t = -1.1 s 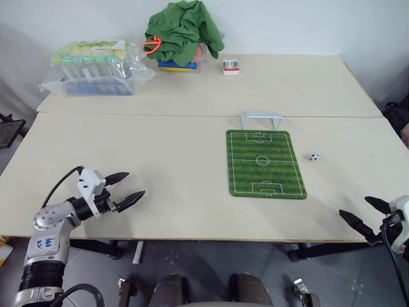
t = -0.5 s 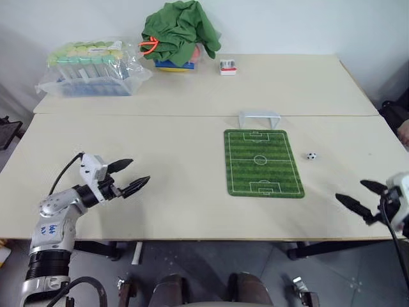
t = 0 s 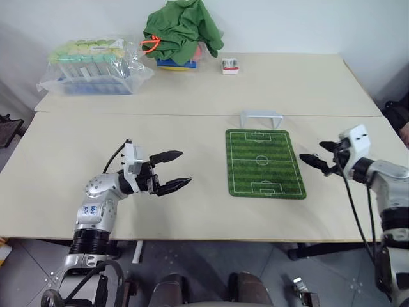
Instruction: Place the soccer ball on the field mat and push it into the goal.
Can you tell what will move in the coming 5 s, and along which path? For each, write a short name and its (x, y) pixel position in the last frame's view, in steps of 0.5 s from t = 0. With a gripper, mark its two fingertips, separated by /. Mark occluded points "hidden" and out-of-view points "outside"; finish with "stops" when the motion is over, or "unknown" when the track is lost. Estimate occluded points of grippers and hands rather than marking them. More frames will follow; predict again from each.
small black and white soccer ball: (313, 156) (313, 156) (313, 156) (274, 167) (266, 183) (267, 182) (269, 182) (270, 180) (267, 153) (262, 127) (261, 117)
left gripper: (183, 153)/(192, 179) (181, 155)/(190, 182) (182, 154)/(191, 182) (177, 169)/(182, 197) (170, 178)/(176, 205) (170, 178)/(177, 205) (171, 177)/(177, 205) (170, 177)/(176, 204) (165, 170)/(173, 195) (160, 159)/(172, 180) (155, 152)/(169, 171)
right gripper: (319, 143)/(299, 155) (316, 149)/(296, 159) (311, 152)/(304, 156) (268, 163)/(266, 172) (259, 179)/(259, 189) (259, 174)/(258, 187) (259, 162)/(258, 177) (261, 180)/(261, 184) (274, 167)/(272, 173) (296, 158)/(292, 169) (316, 151)/(307, 168)

